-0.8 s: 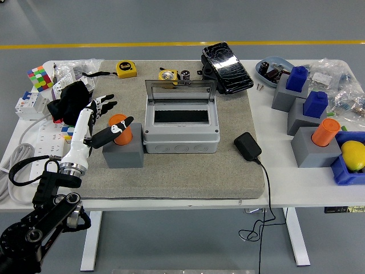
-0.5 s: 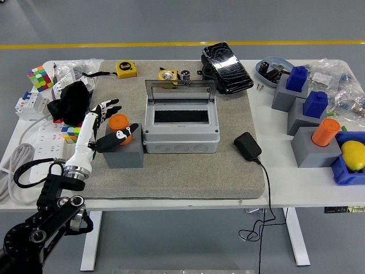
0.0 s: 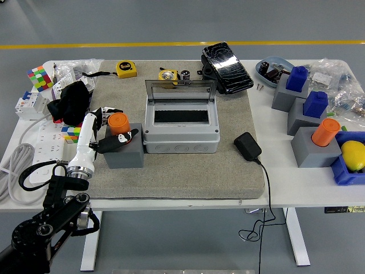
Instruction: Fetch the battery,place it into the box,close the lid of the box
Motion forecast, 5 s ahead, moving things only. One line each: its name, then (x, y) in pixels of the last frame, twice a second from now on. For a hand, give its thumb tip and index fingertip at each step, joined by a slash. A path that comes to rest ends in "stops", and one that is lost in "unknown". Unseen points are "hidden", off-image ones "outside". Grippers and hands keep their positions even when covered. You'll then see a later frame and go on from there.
orange cylindrical battery: (120, 128) (123, 126) (123, 113) (155, 107) (179, 111) (184, 110) (190, 112) hidden hidden hidden hidden
tinted transparent box lid: (181, 91) (182, 91) (182, 91) (182, 91) (182, 91) (182, 91) (182, 88) (182, 91) (183, 92) (183, 95) (183, 107)
white and black robot hand: (137, 131)/(123, 111) (139, 126)/(125, 110) (140, 114)/(125, 96) (166, 119)/(165, 94) (188, 125)/(192, 100) (189, 124)/(198, 99) (190, 123)/(208, 90) (197, 115)/(213, 73) (204, 114)/(206, 74) (208, 121)/(201, 84) (203, 142)/(195, 109)
human hand on the left: outside outside outside outside outside (82, 24)/(84, 33) (71, 38)/(68, 42) (100, 27)/(98, 33) (97, 29)/(95, 34) (99, 29)/(97, 34) (106, 29)/(104, 33)
human hand on the right: outside outside outside outside outside outside (175, 13)/(179, 15) (218, 32)/(223, 33) (190, 64)/(196, 72) (172, 84)/(178, 96) (172, 87)/(176, 97)

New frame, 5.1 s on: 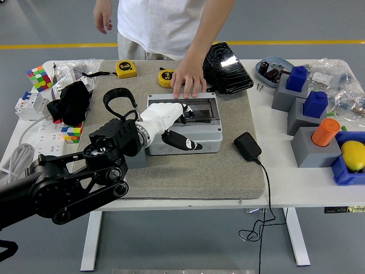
white and black robot hand: (201, 147)/(193, 116) (203, 132)/(192, 101) (160, 101)/(143, 77) (99, 88)/(78, 73) (83, 96)/(67, 78) (97, 94)/(76, 82) (97, 94)/(76, 82) (98, 94)/(76, 83) (99, 94)/(77, 83) (100, 96)/(78, 84) (101, 97)/(79, 85)
human hand on the left: (107, 29)/(106, 34) (108, 19)/(107, 24) outside outside outside outside outside outside outside outside outside
human hand on the right: (172, 87)/(176, 98) (172, 86)/(176, 97) (82, 44)/(84, 58) outside outside outside outside outside outside outside outside

